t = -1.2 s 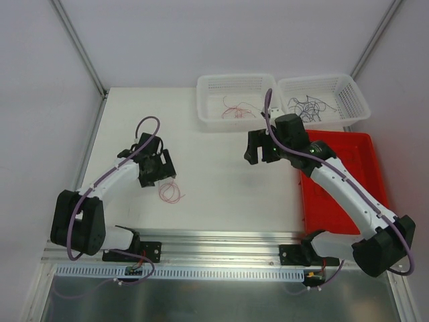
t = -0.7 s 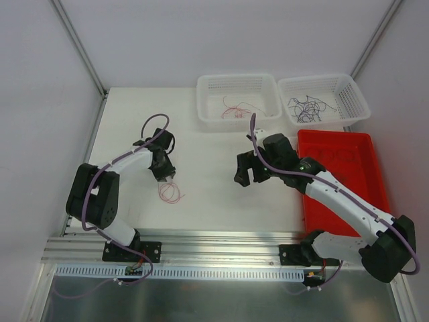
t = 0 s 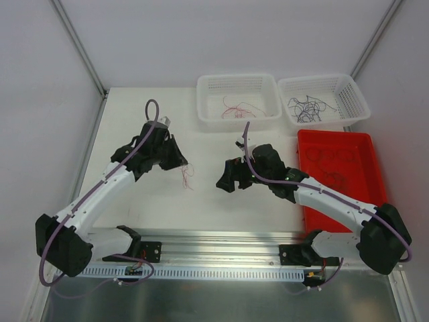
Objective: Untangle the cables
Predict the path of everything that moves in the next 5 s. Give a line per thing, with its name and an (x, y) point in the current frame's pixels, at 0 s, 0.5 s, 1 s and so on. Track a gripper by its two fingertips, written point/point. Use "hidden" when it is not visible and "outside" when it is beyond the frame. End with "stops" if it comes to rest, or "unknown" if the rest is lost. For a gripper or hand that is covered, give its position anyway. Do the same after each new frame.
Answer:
thin pink cable: (187, 174) (193, 174) (195, 174) (196, 175) (207, 169) (221, 157) (240, 140) (244, 121) (240, 113) (235, 123) (234, 126)
robot's left gripper: (186, 162)/(187, 162) (196, 158)/(197, 157) (200, 160)/(200, 160) (200, 160)/(200, 160) (169, 160)/(170, 160) (180, 160)/(181, 159) (168, 157)/(185, 158) (148, 166)/(172, 168) stops
robot's right gripper: (217, 184)/(231, 178) (212, 177)/(226, 172) (203, 174)/(215, 169) (201, 172)/(203, 172) (242, 159)/(242, 159) (259, 142)/(259, 142) (267, 99)/(267, 99) (265, 57)/(265, 57) (254, 78)/(270, 78) (247, 115)/(262, 115) (238, 136)/(250, 140)

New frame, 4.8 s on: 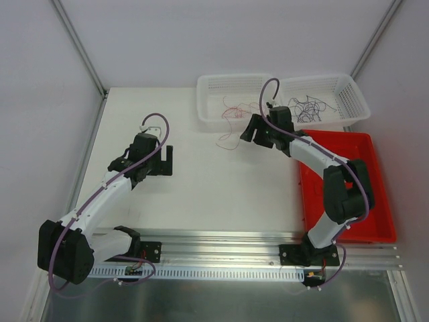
thin pink cable: (234, 126) (234, 126) (234, 125) (233, 125) (233, 125) (233, 110) (245, 110) (249, 110) stops
robot's left gripper: (145, 166)/(169, 167) (145, 166)/(169, 167) (145, 167)/(169, 168) (145, 167)/(169, 168) (145, 167)/(169, 168) (145, 167)/(169, 168) (145, 167)/(169, 168) (143, 165)/(168, 166) (123, 158)/(150, 155) (101, 176)/(128, 171) (110, 185)/(135, 180)
robot's right gripper: (241, 137)/(254, 141) (237, 137)/(246, 142) (235, 132)/(240, 135) (233, 137)/(234, 138) (235, 138)/(235, 138) (238, 104)/(238, 104) (252, 77)/(263, 83) (278, 92)/(300, 100) (352, 128)/(385, 137) (353, 200)/(387, 206) (337, 197)/(369, 202)

